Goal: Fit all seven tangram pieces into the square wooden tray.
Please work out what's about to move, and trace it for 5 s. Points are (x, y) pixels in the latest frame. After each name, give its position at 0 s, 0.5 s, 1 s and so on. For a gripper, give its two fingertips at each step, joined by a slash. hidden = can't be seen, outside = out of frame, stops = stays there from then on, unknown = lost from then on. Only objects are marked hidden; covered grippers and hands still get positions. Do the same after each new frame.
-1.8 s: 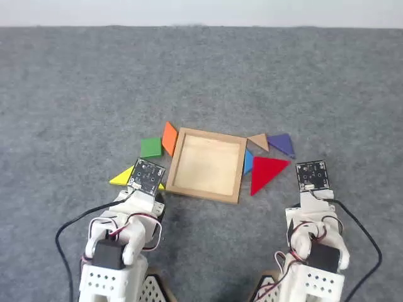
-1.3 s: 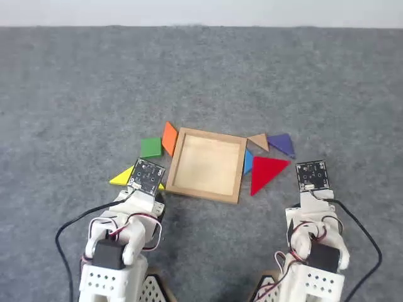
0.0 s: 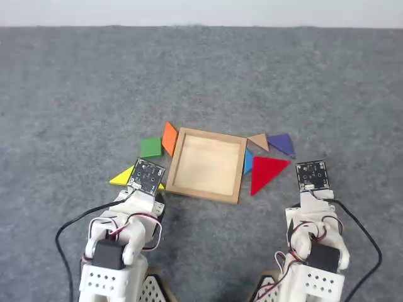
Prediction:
left gripper: (142, 196)/(147, 198) (165, 202)/(169, 204) (165, 184)/(170, 187) (151, 151)/(155, 153) (136, 118)/(141, 120) (160, 140)/(165, 142) (140, 150)/(145, 150) (128, 153)/(153, 143) (124, 165)/(167, 154) (117, 175)/(158, 159) (116, 176)/(155, 157)

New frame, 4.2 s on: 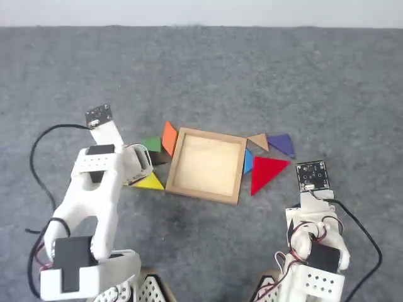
yellow large triangle: (139, 177) (139, 177) (139, 177) (141, 179) (142, 183) (142, 183) (142, 183) (141, 181) (141, 177) (142, 173) (144, 170)
left gripper: (123, 171)/(167, 160) (113, 178)/(151, 158) (117, 174)/(158, 157) (122, 173)/(161, 157) (116, 171)/(147, 162) (116, 161)/(150, 170) (126, 166)/(162, 190) (129, 167)/(161, 193) (131, 166)/(157, 191) (133, 162)/(157, 186) (135, 159)/(157, 184)

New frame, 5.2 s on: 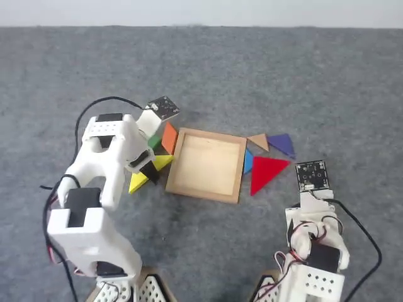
yellow large triangle: (145, 169) (147, 169) (169, 160) (208, 152) (213, 151) (220, 154) (212, 154) (201, 154) (206, 156) (216, 160) (235, 165)
square wooden tray: (207, 165) (207, 165) (207, 165) (207, 165) (207, 165) (207, 165) (207, 165) (207, 165) (207, 165) (213, 167) (234, 174)
blue small triangle: (248, 161) (248, 161) (248, 161) (248, 161) (248, 161) (248, 161) (248, 161) (248, 161) (248, 161) (253, 161) (270, 159)
tan small triangle: (260, 141) (260, 141) (260, 141) (260, 141) (260, 141) (260, 141) (260, 141) (260, 141) (260, 141) (261, 141) (269, 138)
red large triangle: (265, 172) (265, 172) (265, 172) (265, 172) (265, 172) (265, 172) (265, 172) (265, 172) (265, 172) (265, 172) (281, 172)
left gripper: (135, 159)/(156, 184) (138, 159)/(159, 183) (157, 151)/(181, 171) (192, 144)/(222, 159) (198, 142)/(227, 159) (203, 147)/(235, 158) (188, 143)/(219, 148) (167, 137)/(197, 135) (172, 142)/(197, 144) (186, 150)/(204, 157) (205, 174)/(221, 187)

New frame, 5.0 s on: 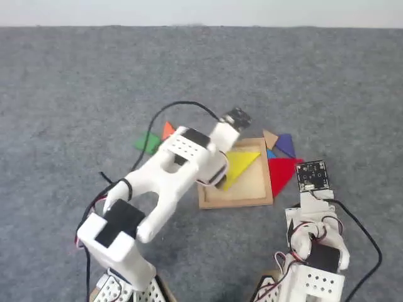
yellow large triangle: (235, 165) (218, 158) (203, 155) hidden hidden (220, 155) (224, 169) (222, 177) (222, 181) stops
green square: (147, 143) (145, 143) (136, 143) (130, 143) (130, 143) (130, 143) (130, 143) (130, 143) hidden hidden (130, 143)
orange parallelogram: (169, 138) (161, 137) hidden (147, 137) (147, 137) (147, 137) (147, 137) (147, 137) hidden (147, 137) (147, 137)
square wooden tray: (234, 174) (215, 166) (201, 163) (195, 162) (197, 162) (200, 161) (205, 173) (203, 179) stops
left gripper: (205, 174)/(221, 187) (190, 170)/(207, 182) (179, 169)/(196, 182) (187, 168)/(203, 183) (194, 168)/(210, 183) (193, 168)/(209, 183) (196, 180)/(212, 196) (191, 173)/(207, 187) (150, 130)/(180, 133) (124, 128)/(155, 125) (103, 125)/(135, 119)
right gripper: (311, 198)/(306, 198) (311, 198)/(306, 198) (311, 198)/(306, 198) (311, 198)/(306, 198) (311, 198)/(306, 198) (311, 198)/(306, 198) (311, 198)/(306, 198) (311, 198)/(306, 198) (311, 198)/(306, 198) (312, 196)/(306, 197) (313, 187)/(308, 188)

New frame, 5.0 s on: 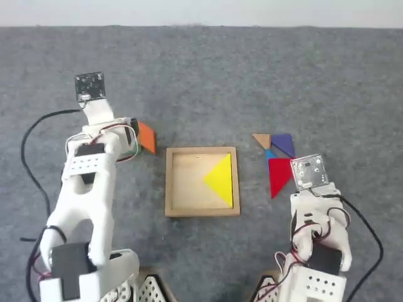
red large triangle: (281, 172) (281, 172) (281, 172) (283, 172) (288, 169) (290, 168) (290, 166) (291, 165) (294, 164) (302, 164) (313, 166)
right gripper: (313, 187)/(308, 188) (300, 167)/(295, 167) (289, 162)/(284, 162) (290, 165)/(285, 164) (293, 165)/(288, 164) (293, 165)/(289, 163) (294, 162)/(289, 159) (295, 160)/(291, 157) (300, 159)/(296, 156) (308, 159)/(303, 155) (317, 163)/(313, 159)

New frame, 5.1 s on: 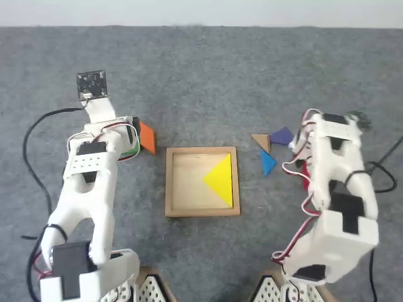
red large triangle: (315, 166) (318, 166) (318, 166) (318, 166) (318, 166) (318, 167) (318, 168) (319, 170) (319, 172) stops
left gripper: (105, 123)/(137, 118) (105, 123)/(137, 118) (105, 123)/(137, 118) (105, 123)/(137, 118) (106, 122)/(138, 117) (106, 121)/(138, 116) (106, 121)/(138, 116) (110, 122)/(142, 117) (115, 122)/(147, 118) (119, 122)/(151, 119) (119, 122)/(151, 119)
right gripper: (319, 164)/(315, 160) (327, 162)/(324, 158) (343, 169)/(326, 160) (346, 167)/(318, 152) (340, 167)/(308, 149) (339, 169)/(305, 151) (340, 169)/(308, 153) (339, 170)/(308, 153) (337, 173)/(308, 154) stops

